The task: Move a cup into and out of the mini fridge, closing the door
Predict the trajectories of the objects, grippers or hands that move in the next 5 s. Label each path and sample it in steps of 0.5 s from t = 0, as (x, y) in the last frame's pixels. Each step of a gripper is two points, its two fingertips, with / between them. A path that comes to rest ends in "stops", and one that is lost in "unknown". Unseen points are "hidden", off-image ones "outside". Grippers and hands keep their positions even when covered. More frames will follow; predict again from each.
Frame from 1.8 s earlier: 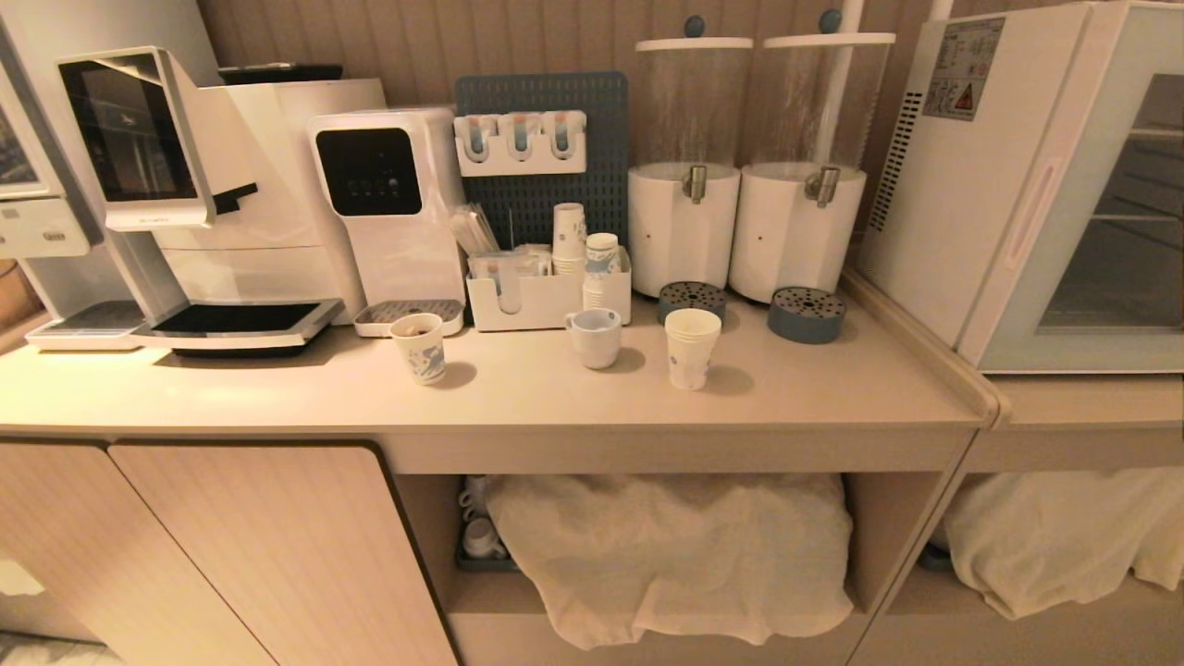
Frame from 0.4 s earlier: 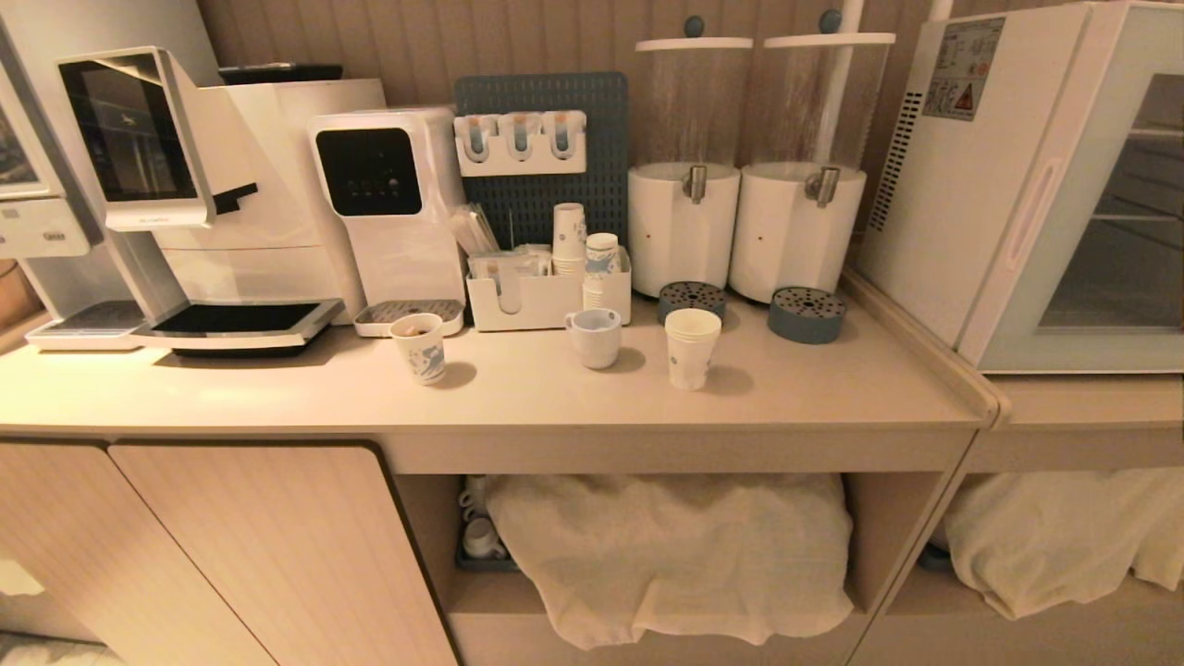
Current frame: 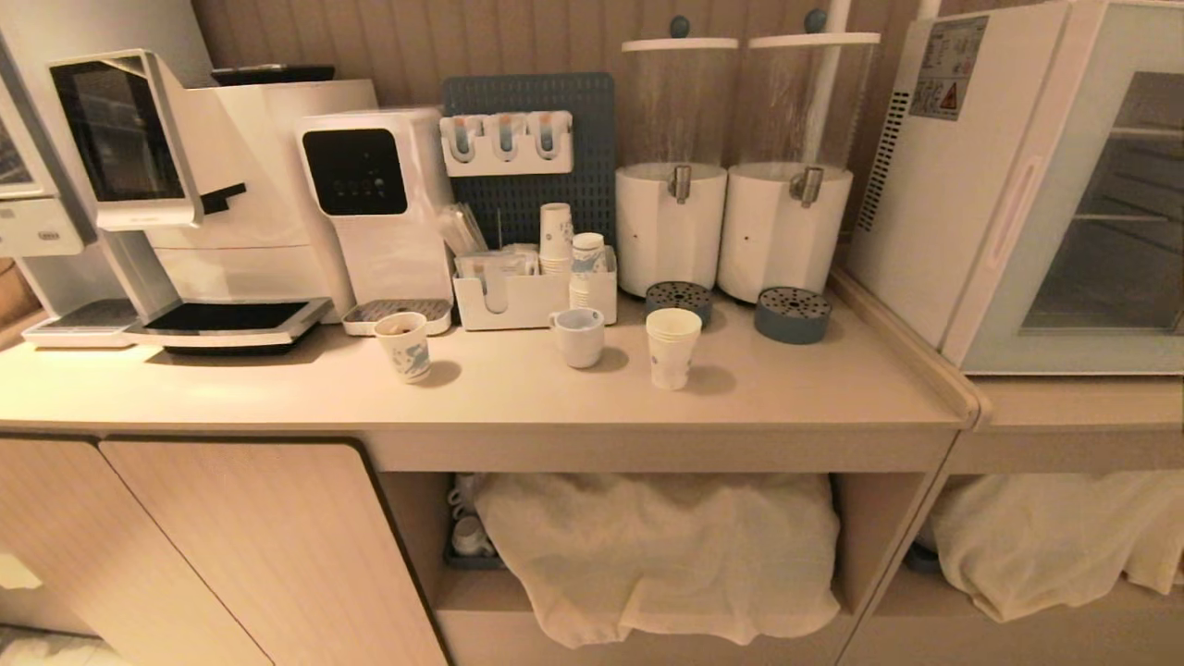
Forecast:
mini fridge glass door: (1092, 207) (1058, 199) (1010, 195) (939, 193) (868, 192) (799, 192) (731, 192) (735, 192) (738, 192) (737, 193) (714, 199)
white paper cup with blue print: (672, 348) (602, 349) (533, 351) (465, 353) (403, 354) (344, 356) (285, 357) (288, 357) (290, 357) (288, 358) (249, 372)

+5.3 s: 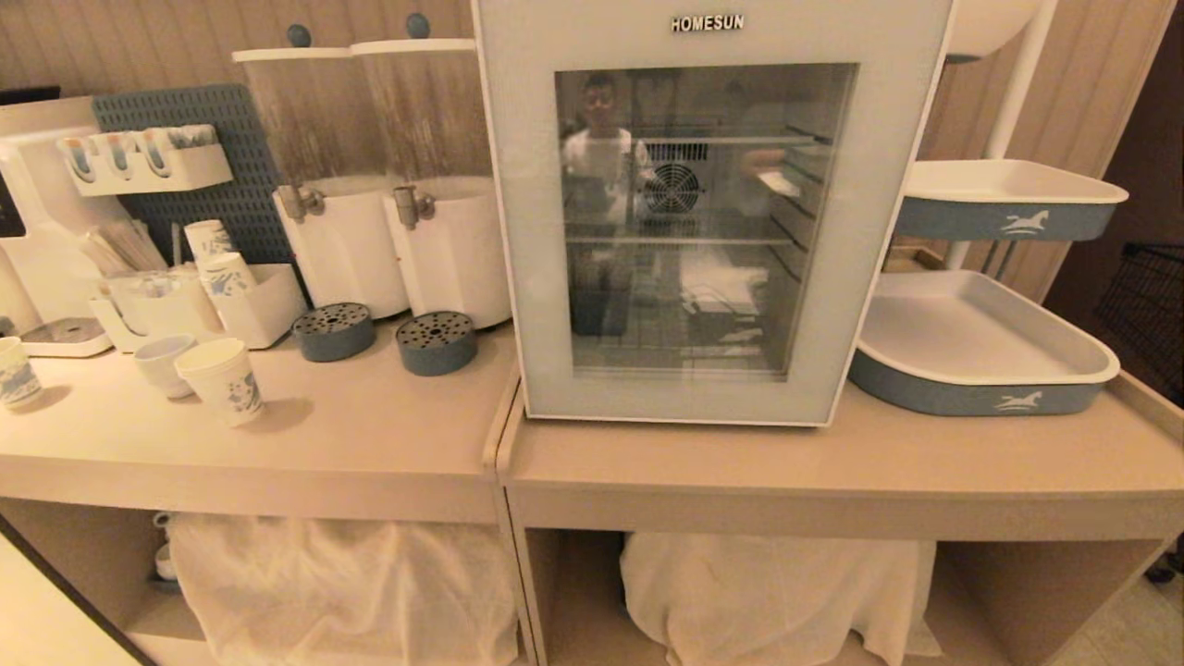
white paper cup with blue print: (224, 381) (187, 403) stops
robot's left gripper: outside outside outside (68, 558)/(70, 560) (205, 436)/(213, 437) (289, 361)/(313, 392) (408, 298)/(421, 339) (447, 283)/(456, 320) (469, 284)/(466, 323) (488, 275)/(482, 311) (499, 275)/(493, 305)

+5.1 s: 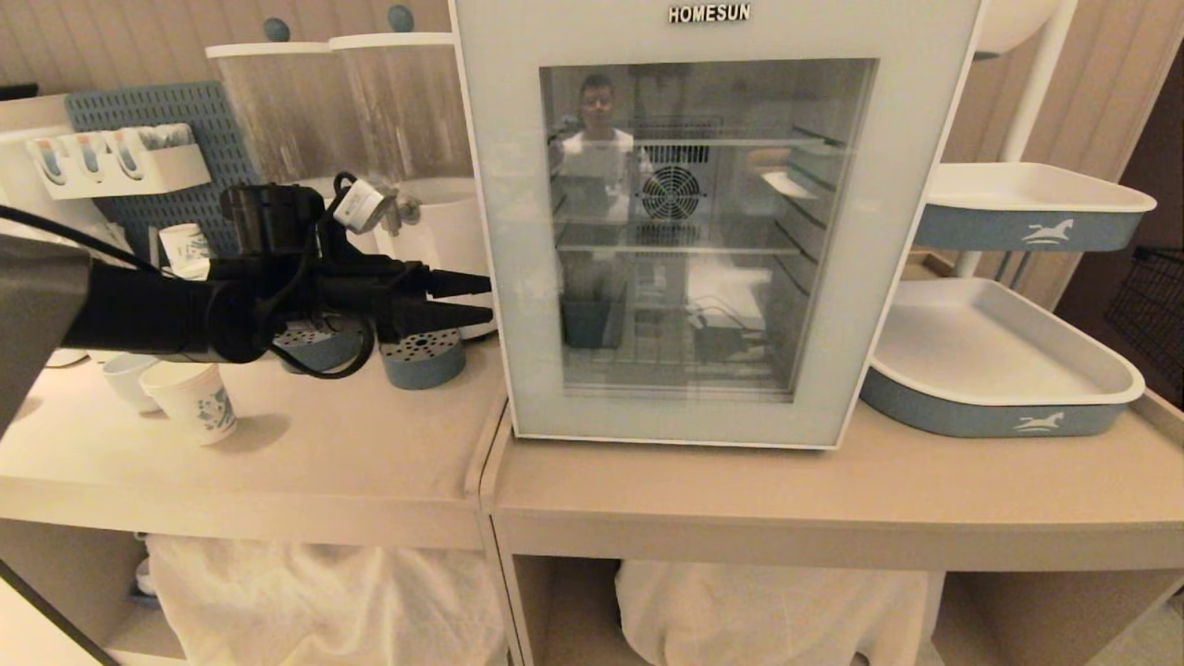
mini fridge glass door: (699, 213) (698, 214) (700, 220) (705, 232) (710, 244) (790, 275) (870, 305) (922, 319) (970, 331) stops
robot's left gripper: (501, 280)/(495, 310) (507, 292)/(500, 321) (501, 309)/(491, 336) (504, 323)/(488, 358) (526, 368)/(494, 442) (619, 468)/(606, 656) (771, 602)/outside outside (688, 646)/outside (727, 558)/outside (715, 523)/outside

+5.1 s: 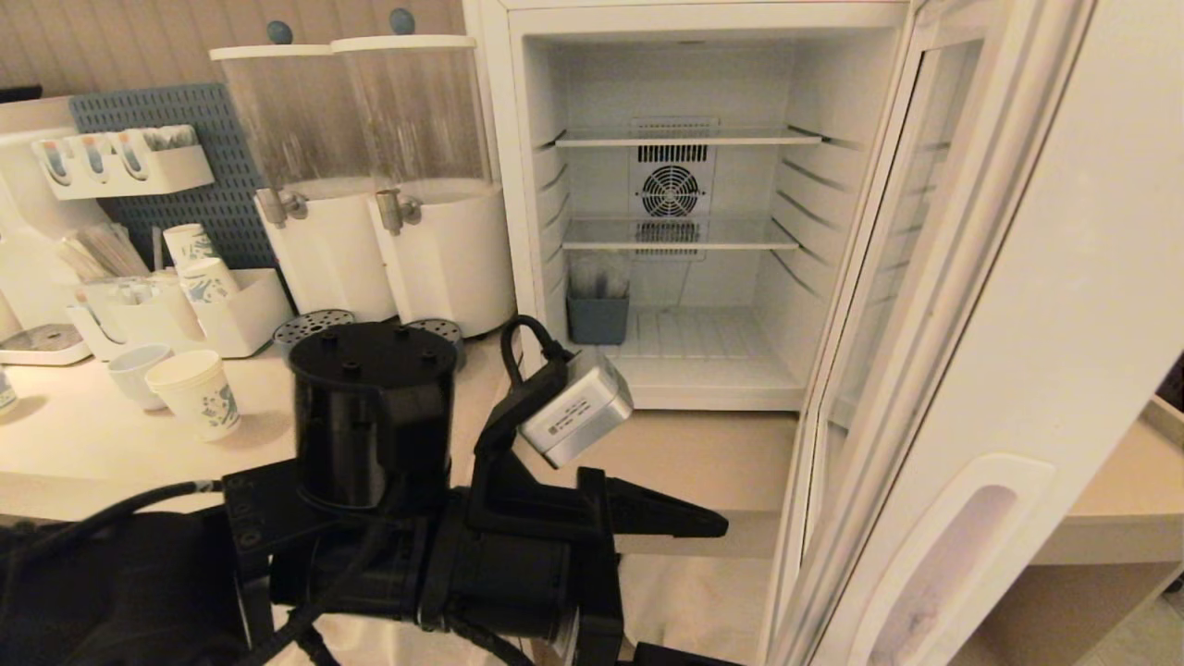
mini fridge glass door: (977, 333) (977, 333) (996, 335) (1023, 337) (1025, 337) (1025, 337) (1025, 337) (1023, 337) (1021, 337) (1014, 333) (981, 313)
white paper cup with blue print: (198, 394) (198, 394) (198, 394) (198, 394) hidden (198, 394) (198, 394) (198, 394) (198, 394) (204, 390) (231, 368)
robot's left gripper: (721, 520)/outside (774, 542)/outside (855, 610)/outside (800, 597)/outside (511, 389)/(599, 422) (353, 414)/(358, 415) (49, 526)/(54, 526) outside outside outside outside

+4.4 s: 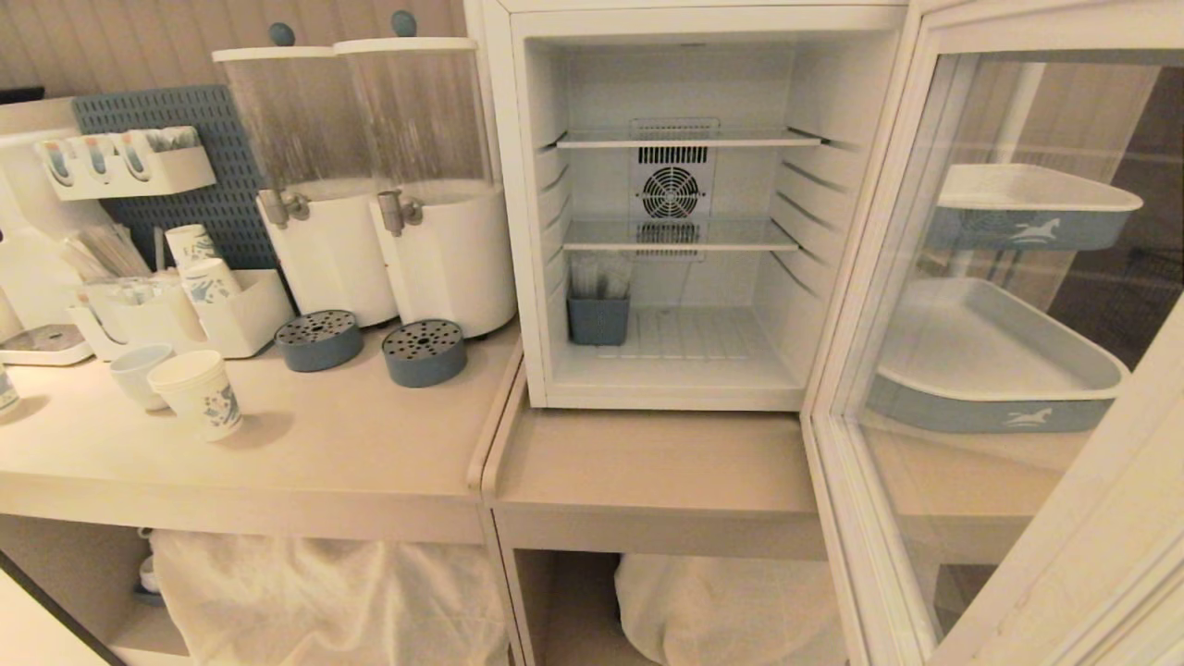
mini fridge glass door: (1021, 337) (988, 317) (964, 300) (1010, 303) (1064, 292) (1093, 286) (1120, 300) (1146, 320) (1165, 346) hidden hidden
white paper cup with blue print: (198, 394) (226, 372) (253, 353) (284, 353) (350, 353) (414, 352) (481, 350) (549, 348) (618, 346) (686, 344) (707, 355)

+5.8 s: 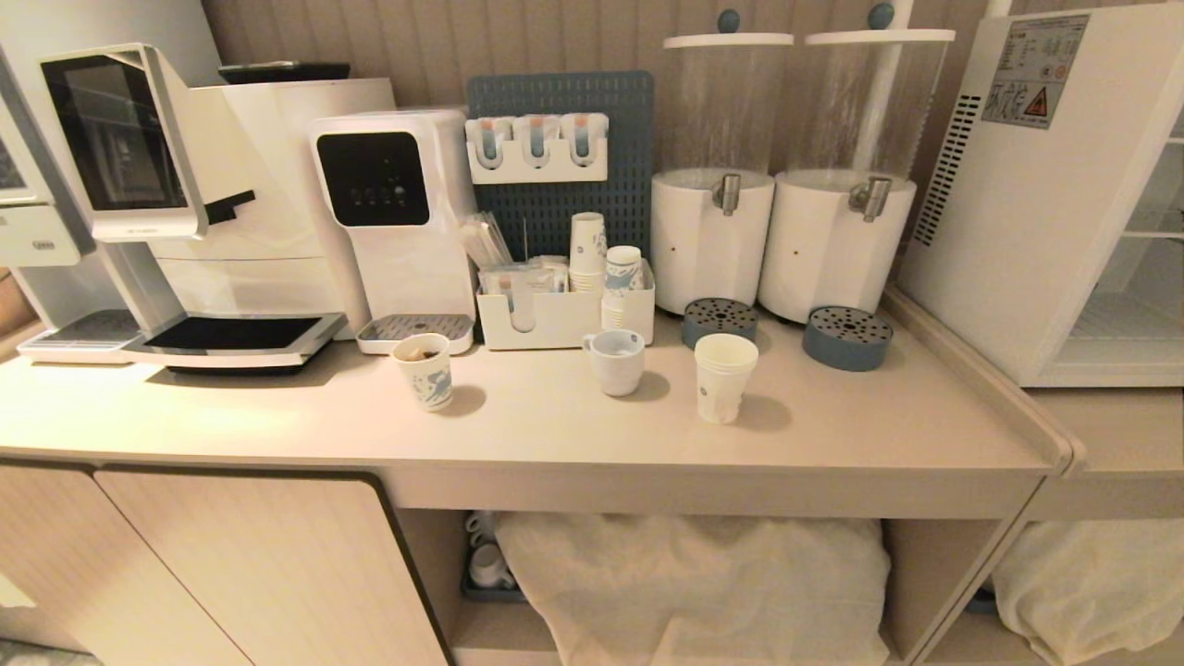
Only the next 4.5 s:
robot's right gripper: outside outside outside (1010, 364)/(1065, 339) (841, 397)/(891, 377) (752, 380)/(805, 356) (730, 406)/(782, 380) (718, 413)/(767, 385) (696, 394)/(746, 369) (680, 400)/(728, 375)

